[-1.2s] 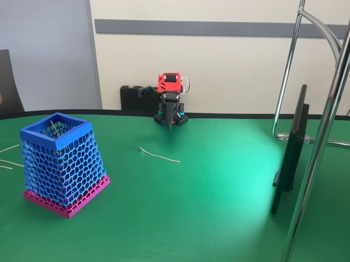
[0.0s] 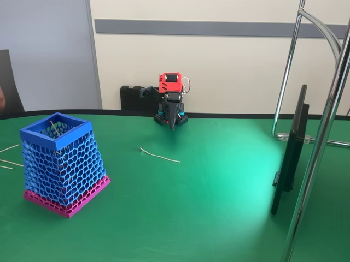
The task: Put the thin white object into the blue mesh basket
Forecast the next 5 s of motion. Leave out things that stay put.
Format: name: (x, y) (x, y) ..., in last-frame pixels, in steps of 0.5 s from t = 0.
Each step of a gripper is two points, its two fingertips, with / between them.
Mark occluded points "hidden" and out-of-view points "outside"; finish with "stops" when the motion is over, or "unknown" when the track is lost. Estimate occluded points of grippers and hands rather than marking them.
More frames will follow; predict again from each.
gripper: (172, 131)/(172, 131) (172, 131)/(172, 131) (171, 133)/(171, 133) (169, 128)/(169, 128) (161, 129)/(161, 129) (152, 141)/(152, 141) (149, 145)/(148, 145) (146, 147)/(143, 148) (147, 149)/(142, 151) (144, 150)/(143, 151) (143, 150)/(142, 150)

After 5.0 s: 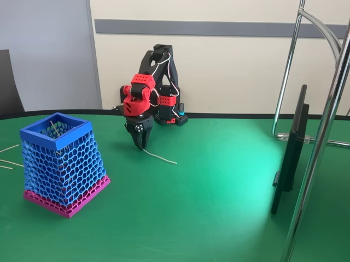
thin white wire: (159, 157) (145, 141) (119, 112) (87, 97) (68, 105) (49, 113) (63, 113) (72, 113) hidden hidden hidden
gripper: (143, 150)/(142, 150) (128, 136)/(127, 136) (98, 105)/(97, 104) (66, 84)/(66, 83) (33, 73)/(33, 72) (34, 95)/(34, 94) (39, 99)/(44, 96) (65, 103)/(77, 102) (107, 97)/(117, 93) (143, 106)/(143, 106) (156, 123)/(156, 123)

